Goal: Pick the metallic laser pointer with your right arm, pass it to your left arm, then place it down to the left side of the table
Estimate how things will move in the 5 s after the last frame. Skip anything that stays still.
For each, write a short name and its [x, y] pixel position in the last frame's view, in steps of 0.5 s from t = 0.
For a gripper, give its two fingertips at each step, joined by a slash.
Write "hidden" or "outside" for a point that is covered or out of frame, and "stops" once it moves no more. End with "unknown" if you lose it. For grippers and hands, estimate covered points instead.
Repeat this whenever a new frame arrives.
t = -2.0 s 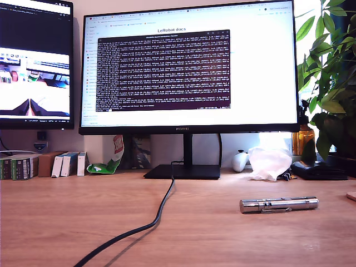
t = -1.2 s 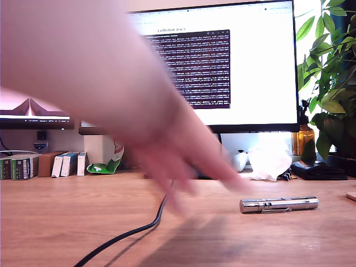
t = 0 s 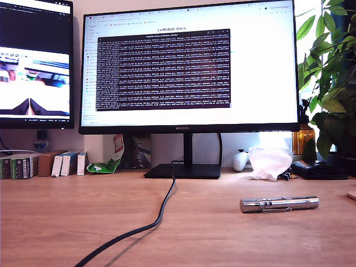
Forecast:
metallic laser pointer: [280, 204] [280, 204] [280, 204] [280, 204] [280, 204] [280, 204] [280, 204] [280, 204] [280, 204] [281, 203] [240, 176]
left gripper: outside outside outside [44, 68]/[47, 65] [52, 136]/[58, 131] [56, 147]/[61, 142] [59, 139]/[65, 135] [60, 138]/[66, 133] [60, 138]/[66, 133] [58, 140]/[65, 135] [76, 135]/[82, 130]
right gripper: outside outside outside [308, 102]/[305, 98] [309, 166]/[305, 162] [311, 179]/[305, 172] [302, 196]/[293, 186] [299, 200]/[289, 190] [300, 200]/[291, 190] [299, 209]/[293, 197] [258, 182]/[254, 172]

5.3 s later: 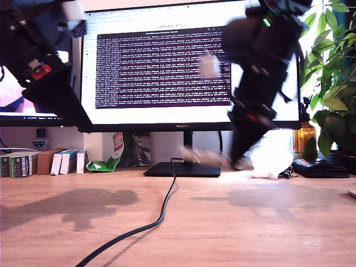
metallic laser pointer: [216, 159] [173, 146] [152, 139] [145, 135] [142, 133] [139, 132] [128, 138] [103, 153] [79, 169] [57, 186] [46, 198]
left gripper: [87, 133]/[92, 127] [92, 144]/[99, 134] [100, 146]/[106, 133] [109, 143]/[113, 127] [115, 141]/[118, 126] [112, 138]/[116, 126] [101, 143]/[105, 131] [78, 158]/[82, 146] [55, 173]/[59, 162] [30, 194]/[35, 182] [18, 196]/[24, 185]
right gripper: [234, 166]/[231, 157] [191, 156]/[189, 144] [169, 150]/[168, 137] [162, 147]/[161, 134] [157, 146]/[157, 133] [155, 146]/[155, 131] [160, 143]/[160, 128] [178, 136]/[177, 125] [196, 128]/[194, 123] [206, 124]/[203, 121] [210, 123]/[207, 120]

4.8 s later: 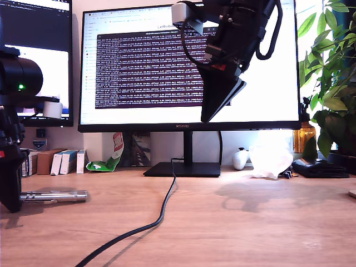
metallic laser pointer: [47, 197] [45, 200] [43, 202] [42, 204] [42, 204] [42, 204] [42, 204] [42, 204] [43, 204] [44, 205] [46, 206]
left gripper: [14, 212]/[21, 199] [24, 172]/[29, 163] [33, 132]/[37, 126] [31, 117]/[35, 113] [18, 122]/[23, 118] outside [10, 131]/[14, 127] [8, 156]/[12, 152] outside outside outside
right gripper: [205, 123]/[202, 120] [217, 123]/[214, 120] [230, 122]/[227, 119] [247, 110]/[244, 107] [295, 96]/[292, 93] [335, 98]/[333, 95] outside outside outside outside outside

